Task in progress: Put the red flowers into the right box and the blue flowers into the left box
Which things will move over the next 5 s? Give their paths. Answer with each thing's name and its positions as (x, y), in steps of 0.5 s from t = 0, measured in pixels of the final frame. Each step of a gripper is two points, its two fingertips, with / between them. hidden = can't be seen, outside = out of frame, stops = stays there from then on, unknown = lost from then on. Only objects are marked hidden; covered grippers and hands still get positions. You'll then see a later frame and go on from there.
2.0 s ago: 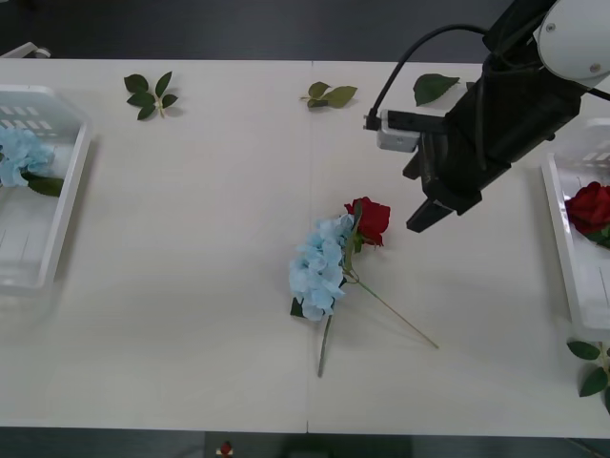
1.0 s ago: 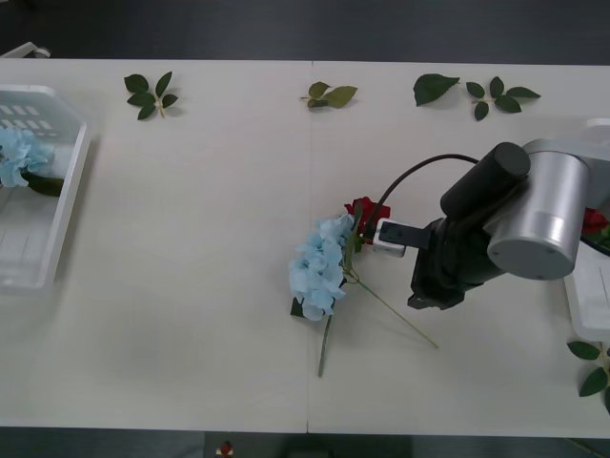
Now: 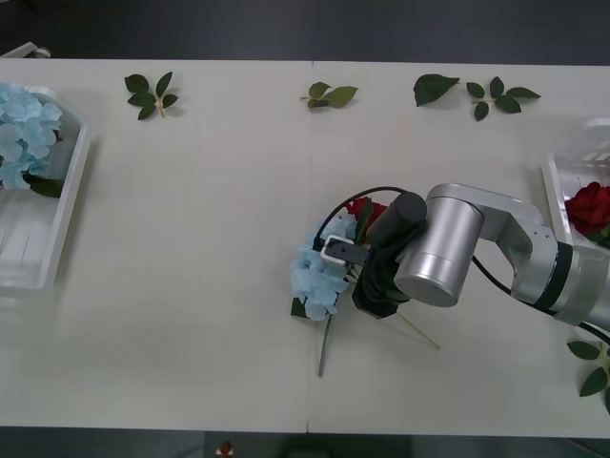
blue hydrangea with long stem: (348, 272) (348, 268) (292, 194) (236, 121) (201, 75) (197, 72) (163, 66) (86, 56) hidden hidden hidden
robot's left gripper: outside (64, 159)/(19, 153) (147, 187)/(106, 183) (189, 225)/(174, 202) (249, 228)/(229, 196) (260, 192)/(248, 179) (253, 184)/(252, 183) (168, 171)/(168, 171) outside outside outside
robot's right gripper: (362, 296)/(369, 277) (363, 285)/(363, 285) (335, 185)/(335, 185) (250, 122)/(250, 121) (211, 106)/(211, 106) (210, 106)/(210, 106) (208, 104)/(208, 104) (216, 93)/(243, 93) (277, 176)/(308, 165) (287, 242)/(341, 240) (302, 238)/(352, 250)

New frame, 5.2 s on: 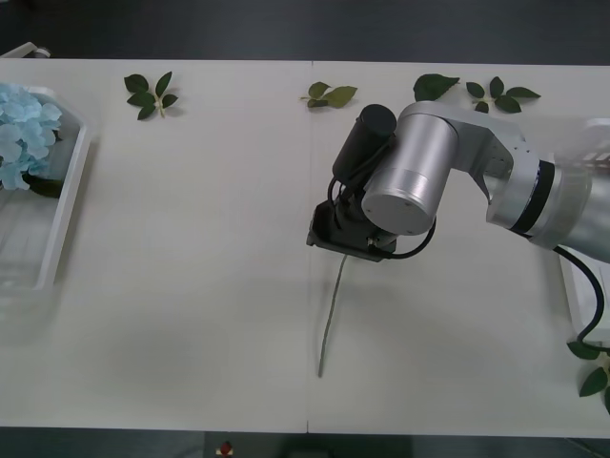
red rose with stem: (354, 262) (354, 262) (354, 262) (359, 265) (357, 238) hidden hidden hidden hidden (606, 200) (606, 200)
robot's left gripper: outside outside outside outside (38, 161)/outside (151, 195)/(123, 186) (172, 216)/(156, 191) (183, 195)/(163, 164) stops
robot's right gripper: (312, 240)/(361, 253) (332, 257)/(378, 268) (330, 257)/(367, 267) (353, 260)/(357, 261) (339, 251)/(340, 251) (483, 128)/(483, 128) outside outside outside outside (502, 172)/(518, 147)

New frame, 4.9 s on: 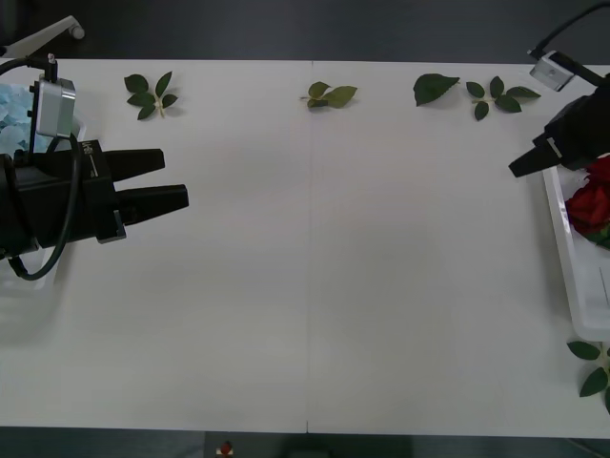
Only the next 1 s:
robot's right gripper: (518, 167)/(539, 146) (424, 177)/(427, 135) (411, 202)/(406, 150)

